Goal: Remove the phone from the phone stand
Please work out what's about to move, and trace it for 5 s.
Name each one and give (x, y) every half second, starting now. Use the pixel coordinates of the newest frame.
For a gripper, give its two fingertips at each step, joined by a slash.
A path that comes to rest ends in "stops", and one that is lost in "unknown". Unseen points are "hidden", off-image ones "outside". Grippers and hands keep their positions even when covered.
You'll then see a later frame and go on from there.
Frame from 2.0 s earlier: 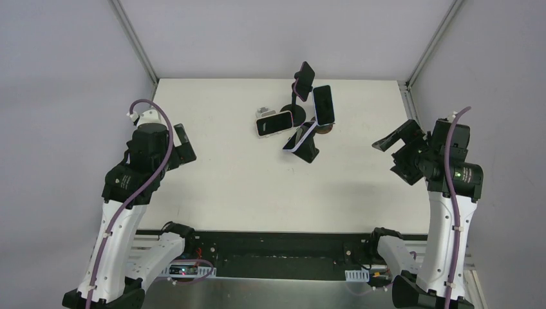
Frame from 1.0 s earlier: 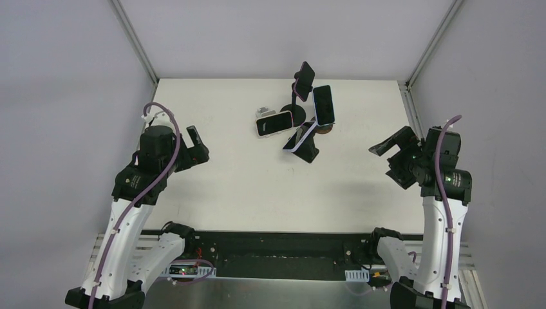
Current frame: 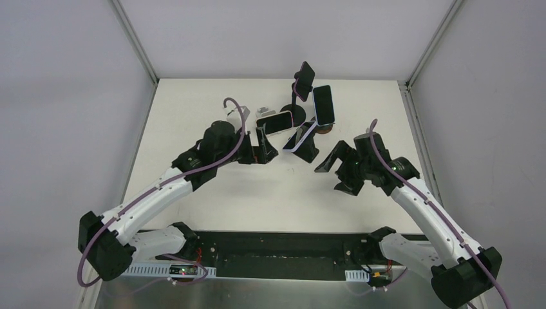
phone with lavender case: (300, 137) (300, 137) (300, 137) (300, 137) (300, 137) (300, 137) (300, 137) (300, 137) (300, 132) (300, 128) (261, 137)
robot's left gripper: (256, 150)/(277, 151) (282, 125)/(304, 130) (287, 122)/(306, 125) (286, 126)/(303, 127) (287, 139)/(303, 140) (288, 147)/(303, 147) (290, 146)/(305, 146) (293, 147)/(304, 146) (293, 146)/(305, 145) (292, 140)/(304, 139) (254, 149)/(269, 147)
robot's right gripper: (317, 170)/(335, 186) (326, 181)/(343, 199) (331, 185)/(347, 204) (330, 186)/(347, 205) stops

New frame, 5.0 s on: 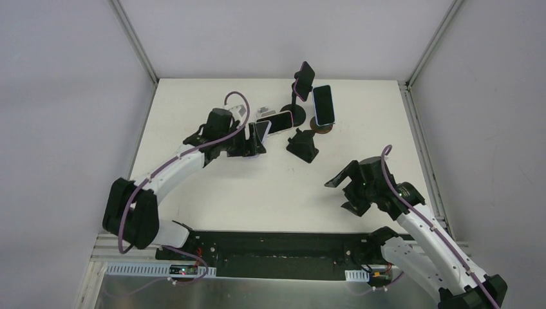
phone with lavender case: (258, 138) (227, 171) (224, 170) (224, 170) (224, 170) (224, 170) (224, 170) (224, 170) (224, 170) (224, 170) hidden
black folding phone stand: (303, 146) (303, 146) (303, 146) (303, 146) (303, 146) (303, 146) (303, 146) (303, 146) (304, 146) (319, 153) (339, 162)
robot's left gripper: (250, 151)/(266, 150) (217, 183)/(236, 180) (216, 180)/(234, 177) (211, 182)/(235, 178) (204, 157)/(230, 156) (234, 140)/(258, 148) (253, 129)/(275, 137) (263, 132)/(285, 134) (270, 134)/(291, 134) (291, 141)/(312, 142) (315, 155)/(337, 159)
robot's right gripper: (326, 185)/(342, 204) (321, 183)/(337, 202) (321, 183)/(337, 202) (321, 182)/(337, 202) (329, 186)/(348, 204) (331, 186)/(350, 203) (332, 186)/(351, 203) (334, 187)/(353, 205) (335, 188)/(353, 207) (335, 190)/(353, 209) (340, 189)/(357, 209)

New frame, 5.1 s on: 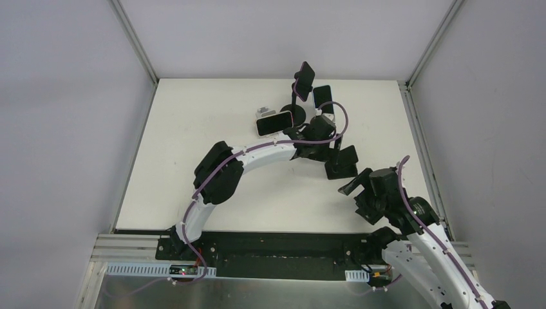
robot's left gripper: (316, 156)/(337, 160) (290, 152)/(311, 157) (262, 116)/(282, 130) (233, 110)/(258, 121) (207, 130)/(234, 139) (205, 132)/(232, 141) stops
robot's right gripper: (340, 190)/(357, 209) (342, 190)/(359, 210) (342, 190)/(359, 210) (346, 173)/(366, 190) (328, 125)/(354, 130) (320, 108)/(342, 108) (317, 102)/(337, 98) (313, 100)/(333, 95) (312, 105)/(329, 101) (313, 105)/(329, 100) (317, 97)/(334, 92)

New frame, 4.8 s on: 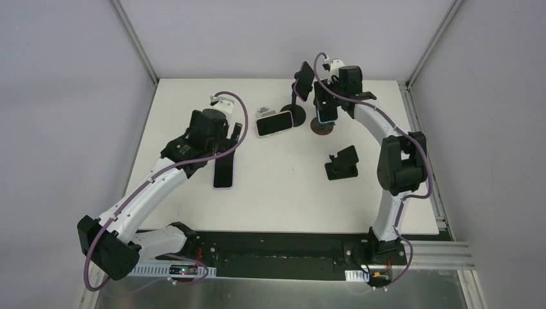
phone with light blue case: (326, 102) (334, 105) (329, 108) (285, 142) (262, 157) (254, 163) (250, 166) stops
robot's left gripper: (202, 132)/(229, 141) (202, 132)/(229, 141) (197, 131)/(224, 138) (178, 129)/(207, 132) (158, 132)/(189, 129) (152, 134)/(182, 129) stops
robot's right gripper: (315, 102)/(332, 97) (323, 103)/(341, 99) (318, 104)/(338, 102) (275, 140)/(295, 140) (246, 155)/(265, 156) (246, 160)/(264, 161) (241, 163)/(259, 163) (239, 164)/(257, 164) (237, 165)/(258, 165) (237, 166)/(258, 165) (245, 173)/(266, 172)

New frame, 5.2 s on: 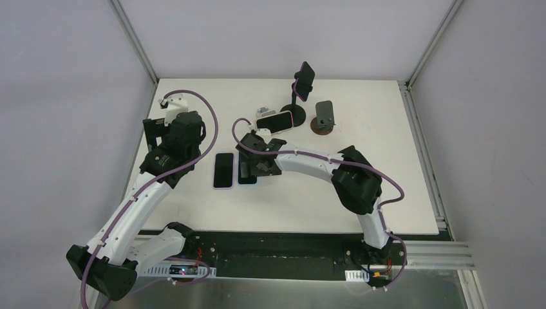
robot's left gripper: (151, 135)/(182, 129) (152, 135)/(182, 129) (156, 134)/(186, 130) (167, 133)/(197, 132) (203, 132)/(230, 136) (224, 123)/(248, 131) (236, 117)/(256, 133) (251, 115)/(265, 136) (257, 115)/(264, 136) stops
robot's right gripper: (248, 174)/(270, 172) (262, 166)/(286, 166) (285, 138)/(306, 149) (295, 135)/(314, 150) (305, 148)/(324, 163) (319, 162)/(339, 176) (322, 158)/(344, 171) (319, 141)/(342, 154) (336, 154)/(359, 167) (338, 158)/(361, 171) (337, 158)/(361, 172)

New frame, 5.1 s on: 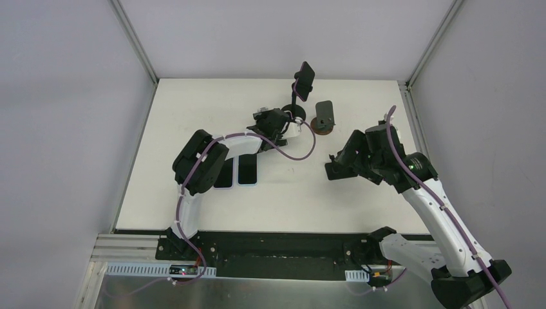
phone with cream case: hidden hidden hidden (269, 120) (264, 118) (263, 118) (263, 123) (266, 130) (268, 134) (270, 142) (270, 149)
robot's left gripper: (260, 116)/(265, 137) (260, 114)/(264, 135) (261, 116)/(264, 133) (258, 117)/(263, 134) (253, 116)/(259, 132) (249, 119)/(258, 135) (252, 122)/(260, 138) (255, 131)/(262, 146) (258, 134)/(266, 148) (263, 141)/(271, 154) (266, 152)/(276, 164)

